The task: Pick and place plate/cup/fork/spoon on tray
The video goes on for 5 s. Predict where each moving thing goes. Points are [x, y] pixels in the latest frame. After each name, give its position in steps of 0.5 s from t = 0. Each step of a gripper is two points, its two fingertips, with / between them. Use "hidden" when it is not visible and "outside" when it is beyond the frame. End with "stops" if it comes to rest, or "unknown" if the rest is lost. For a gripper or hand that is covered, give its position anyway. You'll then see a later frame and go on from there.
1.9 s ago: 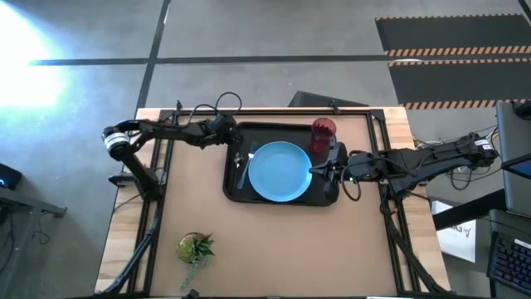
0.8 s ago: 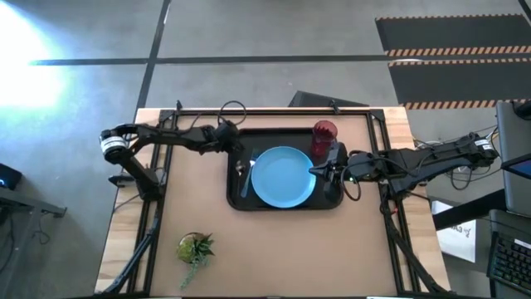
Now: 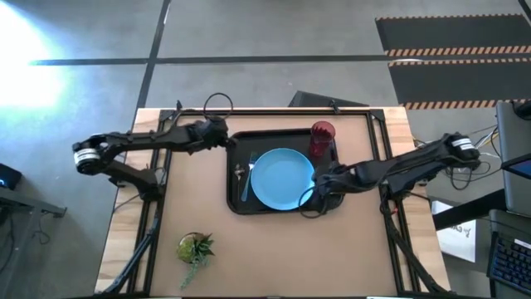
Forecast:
robot's left gripper: [227, 134]/[227, 134] [225, 134]/[225, 134] [225, 134]/[225, 134] [225, 134]/[225, 134] [225, 135]/[225, 135] [229, 139]/[229, 139] [237, 167]/[237, 167] [247, 178]/[247, 178] stops
robot's right gripper: [312, 191]/[312, 191] [305, 197]/[305, 196] [309, 194]/[309, 194] [307, 194]/[307, 194] [311, 197]/[311, 197] [303, 189]/[303, 189] [298, 176]/[298, 176] stops

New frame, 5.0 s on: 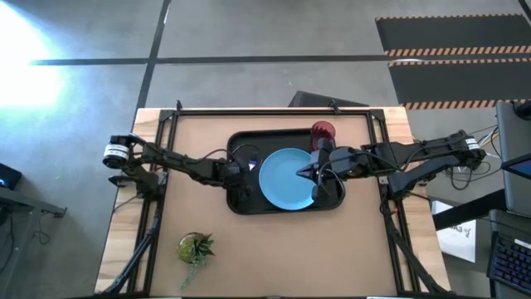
blue metallic fork: [249, 176] [249, 176] [249, 176] [249, 176] [252, 178] [253, 178] [255, 180] stops
robot's left gripper: [245, 180]/[245, 180] [245, 181]/[245, 181] [247, 181]/[247, 181] [247, 183]/[247, 183] [254, 182]/[254, 182] [250, 181]/[250, 181] [255, 186]/[255, 186] [256, 185]/[256, 185] [245, 185]/[245, 185] stops

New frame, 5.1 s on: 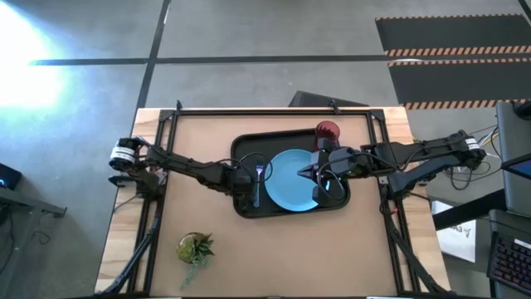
robot's left gripper: [242, 189]/[242, 189] [252, 170]/[252, 170] [258, 166]/[258, 166] [259, 151]/[259, 151] [264, 156]/[264, 156] [266, 148]/[266, 148] [261, 150]/[261, 150] [260, 152]/[260, 152] [259, 153]/[259, 153] [255, 159]/[255, 159] [255, 160]/[255, 160]

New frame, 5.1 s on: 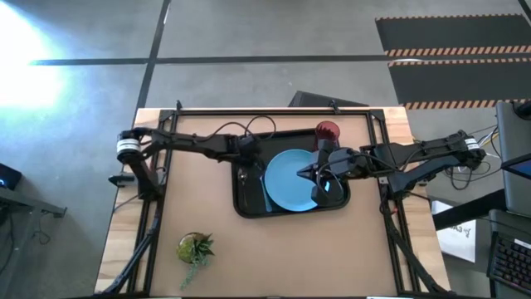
robot's left gripper: [256, 160]/[256, 160] [259, 168]/[259, 168] [262, 176]/[262, 176] [265, 184]/[265, 184] [267, 184]/[267, 184] [268, 184]/[268, 184] [262, 187]/[262, 187] [259, 184]/[259, 184] [268, 191]/[268, 191] [266, 197]/[266, 197] [268, 197]/[268, 197]

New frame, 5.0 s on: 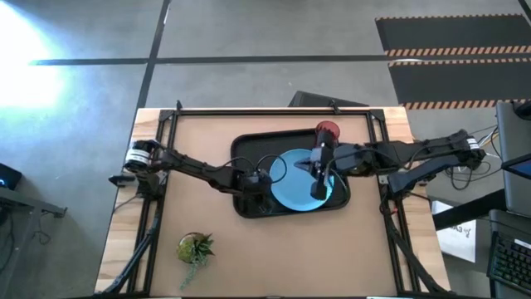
blue metallic fork: [258, 189] [258, 189] [257, 189] [248, 194] stops
robot's left gripper: [268, 197]/[268, 197] [270, 198]/[270, 198] [269, 201]/[269, 201] [258, 203]/[258, 203] [256, 200]/[256, 200] [259, 201]/[259, 201] [257, 201]/[257, 201] [249, 202]/[249, 202] [259, 197]/[259, 197] [276, 181]/[276, 181] [274, 185]/[274, 185]
robot's right gripper: [295, 164]/[295, 164] [316, 141]/[316, 141] [313, 145]/[313, 145] stops

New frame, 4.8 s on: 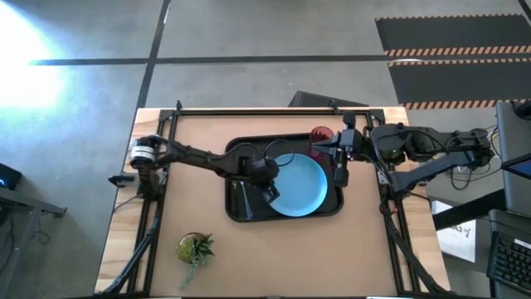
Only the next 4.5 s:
robot's left gripper: [274, 183]/[274, 183] [272, 187]/[272, 187] [268, 186]/[268, 186] [262, 173]/[262, 173] [223, 152]/[223, 152] [205, 149]/[205, 149] [197, 145]/[197, 145] [196, 142]/[196, 142] [229, 172]/[229, 172] [247, 180]/[247, 180]
robot's right gripper: [313, 146]/[313, 146] [313, 146]/[313, 146] [313, 146]/[313, 146] [303, 168]/[303, 168] [269, 197]/[269, 197] [246, 210]/[246, 210] [242, 210]/[242, 210] [247, 194]/[247, 194] [256, 150]/[256, 150] [288, 142]/[288, 142]

